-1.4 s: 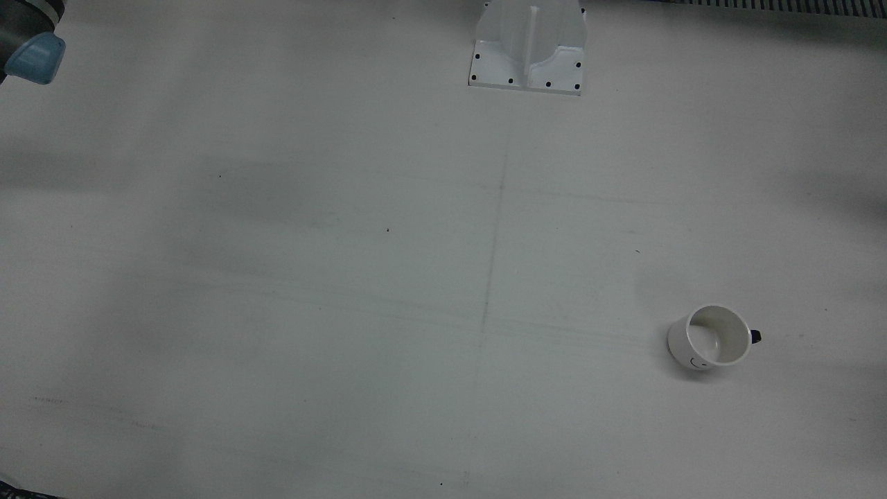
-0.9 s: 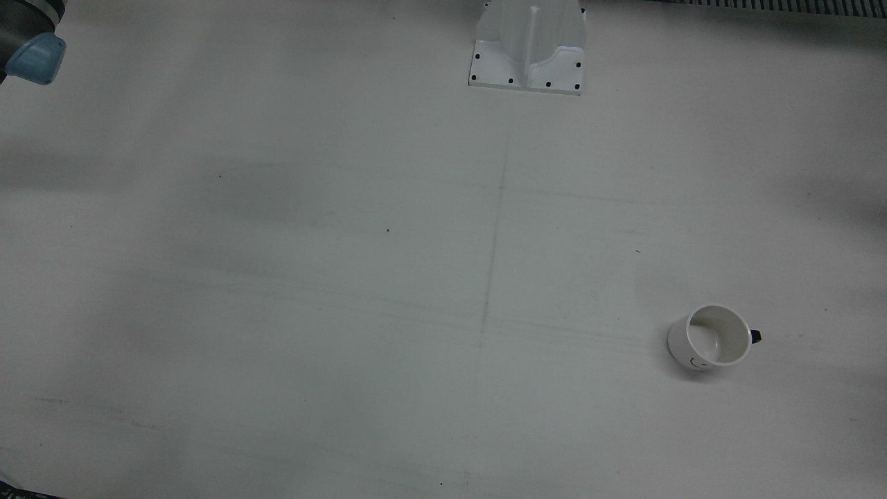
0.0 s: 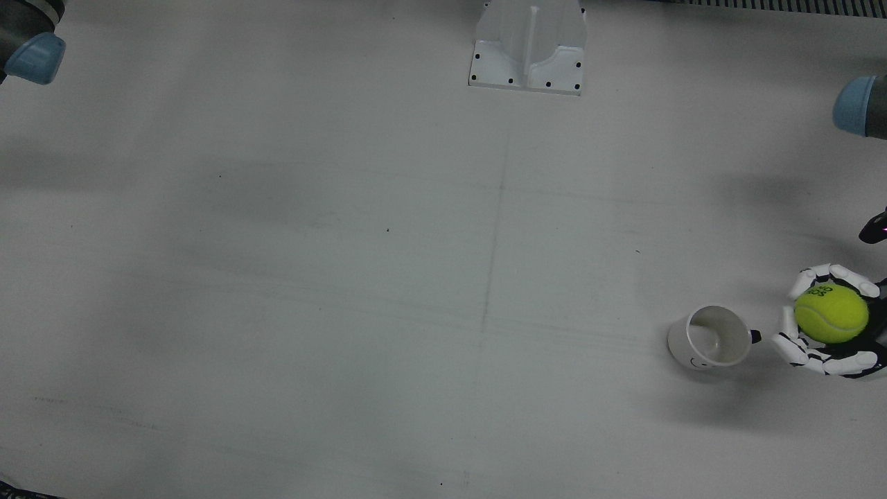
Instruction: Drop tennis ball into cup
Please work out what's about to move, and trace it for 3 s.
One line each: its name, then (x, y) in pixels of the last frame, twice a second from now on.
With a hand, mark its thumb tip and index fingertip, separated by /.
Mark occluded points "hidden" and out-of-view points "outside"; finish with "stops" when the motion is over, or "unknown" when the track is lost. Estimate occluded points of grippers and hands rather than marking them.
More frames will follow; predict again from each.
yellow tennis ball: (832, 313) (783, 305) (762, 303) (762, 303) (744, 318) (724, 333) (711, 342)
robot hand: (791, 295)/(787, 308) (749, 286)/(742, 300) (732, 283)/(711, 309) (732, 283)/(690, 331) (766, 302)/(729, 356) (803, 323)/(771, 380) (826, 337)/(798, 396)

